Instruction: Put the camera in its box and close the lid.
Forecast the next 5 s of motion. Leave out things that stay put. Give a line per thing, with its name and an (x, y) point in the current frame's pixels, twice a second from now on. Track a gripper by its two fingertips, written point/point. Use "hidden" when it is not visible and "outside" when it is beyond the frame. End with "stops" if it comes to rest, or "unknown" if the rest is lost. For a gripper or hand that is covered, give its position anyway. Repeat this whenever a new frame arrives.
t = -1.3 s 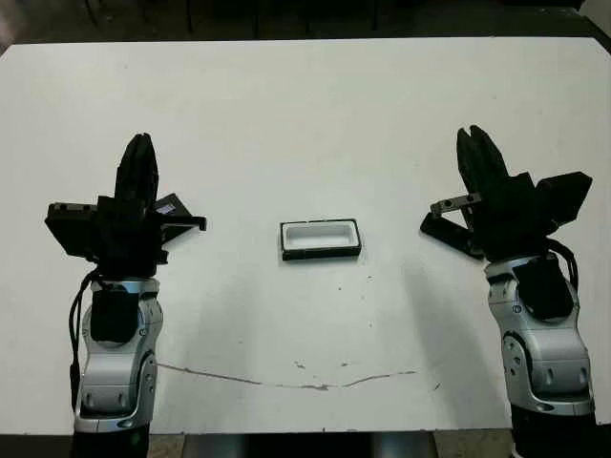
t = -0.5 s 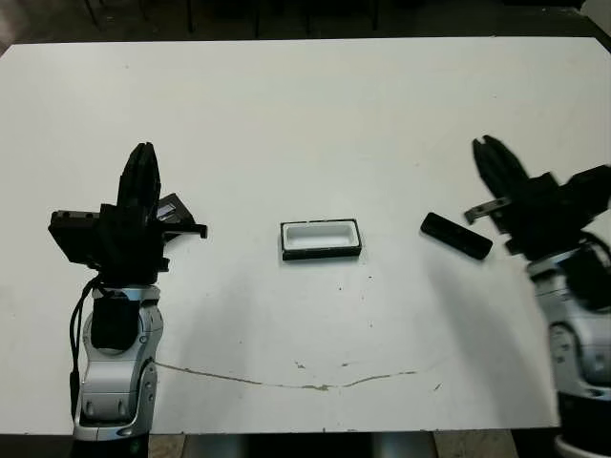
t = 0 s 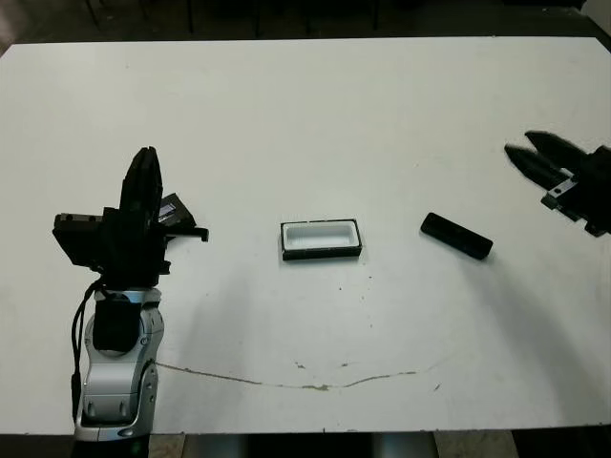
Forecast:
small black camera: (456, 236) (456, 236) (456, 236) (456, 236) (456, 236) (458, 234) (459, 217) (448, 159) (400, 185) (352, 211) (339, 224)
left gripper: (144, 148)/(154, 147) (145, 149)/(155, 148) (146, 149)/(156, 149) (147, 150)/(157, 150) (143, 151)/(153, 150) (143, 149)/(153, 148) (145, 148)/(155, 148) (149, 149)/(159, 149) (152, 146)/(162, 146) (155, 144)/(165, 144) (159, 144)/(168, 144)
right gripper: (504, 146)/(525, 133) (481, 181)/(505, 159) (457, 215)/(485, 186) (433, 250)/(465, 213) (437, 254)/(471, 220) (446, 250)/(470, 225) (454, 229)/(467, 212) (439, 171)/(454, 153) (398, 197)/(404, 176) (356, 223)/(355, 199) (345, 235)/(341, 210)

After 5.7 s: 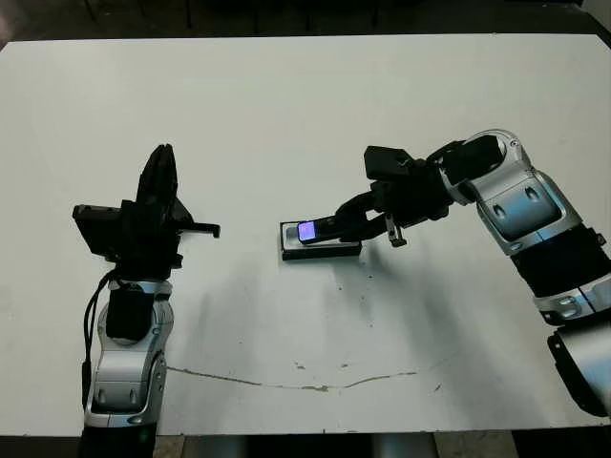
small black camera: (332, 229) (330, 233) (324, 234) stops
left gripper: (161, 145)/(171, 145) (162, 149)/(172, 148) (162, 154)/(172, 153) (162, 158)/(171, 158) (160, 162)/(170, 162) (159, 166)/(168, 165) (158, 171)/(167, 171) (158, 172)/(168, 172) (160, 170)/(169, 170) (155, 169)/(164, 168) (125, 155)/(134, 155)
right gripper: (340, 239)/(335, 215) (338, 243)/(333, 219) (332, 245)/(327, 220) (326, 245)/(321, 220) (322, 240)/(315, 204) (320, 213)/(329, 156) (326, 179)/(365, 123) (321, 207)/(338, 178) (327, 217)/(331, 208) (348, 244)/(353, 235) (400, 191)/(409, 183)

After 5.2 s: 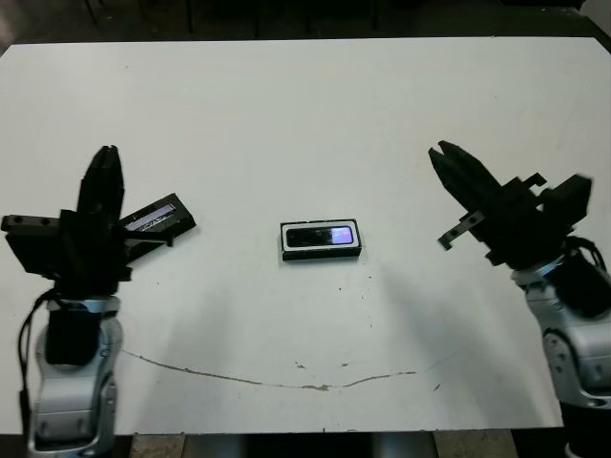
black box lid: (148, 229) (148, 229) (148, 229) (148, 229) (148, 229) (148, 229) (147, 228) (143, 226) (162, 224) (218, 221) (274, 219)
left gripper: (105, 147)/(116, 147) (71, 124)/(94, 136) (116, 168)/(151, 207) (125, 186)/(159, 236) (134, 202)/(162, 254) (135, 204)/(165, 252) (133, 201)/(164, 244) (136, 207)/(160, 242) (156, 210)/(176, 239) (213, 204)/(229, 237) (270, 198)/(281, 236)
right gripper: (430, 149)/(440, 142) (473, 135)/(483, 129) (475, 141)/(486, 135) (471, 142)/(481, 136) (471, 142)/(480, 136) (473, 143)/(482, 136) (475, 145)/(485, 139) (477, 148)/(487, 141) (466, 154)/(475, 148) (435, 167)/(444, 161) (405, 180)/(413, 175)

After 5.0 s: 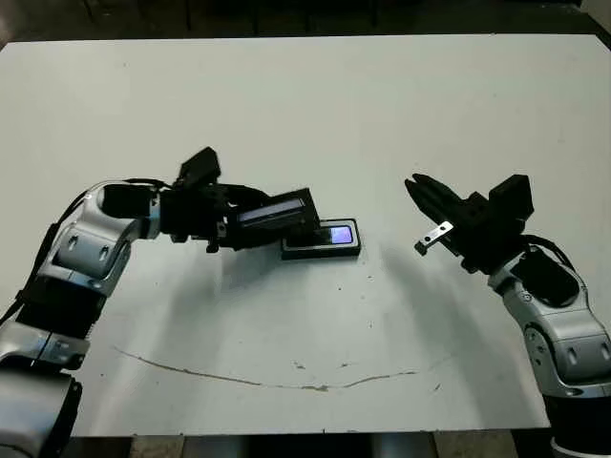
black box lid: (274, 219) (282, 222) (289, 225) (294, 228) (299, 231) (300, 232) (298, 231) (293, 232) (281, 239) (284, 219) (286, 220)
left gripper: (270, 198)/(281, 236) (278, 202)/(287, 239) (286, 205)/(294, 242) (292, 209)/(299, 246) (298, 212)/(304, 250) (299, 214)/(304, 251) (296, 213)/(302, 252) (292, 214)/(299, 254) (280, 220)/(289, 262) (283, 200)/(291, 240) (285, 202)/(292, 241)
right gripper: (405, 180)/(413, 175) (404, 181)/(412, 176) (403, 182)/(411, 177) (407, 183)/(415, 177) (411, 184)/(419, 177) (414, 184)/(422, 177) (417, 184)/(425, 177) stops

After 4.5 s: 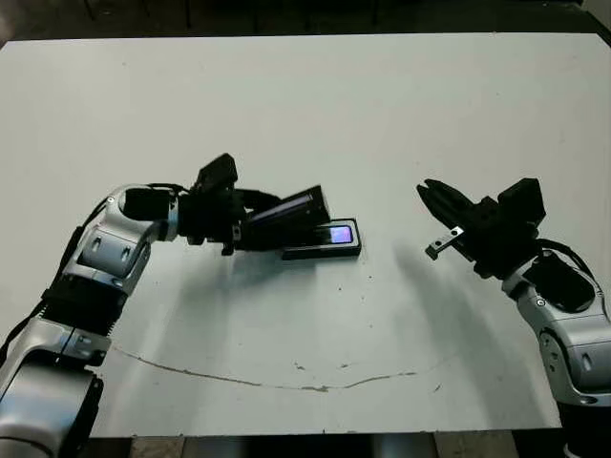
black box lid: (284, 219) (286, 220) (288, 222) (290, 224) (291, 226) (299, 227) (298, 231) (300, 234) (307, 234) stops
left gripper: (283, 200)/(291, 240) (285, 202)/(292, 241) (287, 204)/(292, 242) (289, 205)/(292, 243) (290, 207)/(293, 245) (296, 208)/(300, 248) (293, 214)/(300, 255) (294, 219)/(308, 257) (300, 218)/(313, 258) (308, 215)/(313, 258) (308, 214)/(314, 256)
right gripper: (417, 186)/(426, 179) (418, 187)/(426, 181) (418, 188)/(426, 182) (418, 189)/(427, 183) (417, 192)/(426, 186) (417, 193)/(426, 186) (415, 193)/(424, 186) (415, 194)/(423, 188) (415, 196)/(423, 190) (418, 199)/(426, 193) (420, 200)/(429, 194)

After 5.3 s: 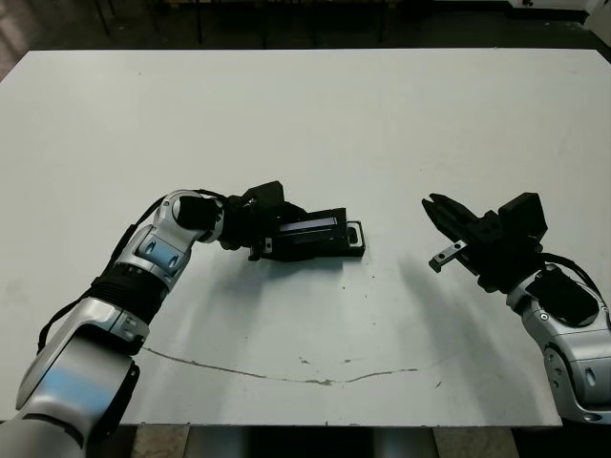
black box lid: (307, 234) (320, 234) (332, 235) (338, 239) (335, 240) (322, 239) stops
left gripper: (307, 214)/(314, 255) (318, 215)/(326, 256) (328, 216)/(337, 258) (336, 220)/(345, 261) (344, 219)/(351, 263) (362, 211)/(363, 274) (328, 215)/(327, 279) (271, 165)/(287, 231) (242, 123)/(288, 166) (296, 161)/(326, 171) (316, 208)/(324, 209)

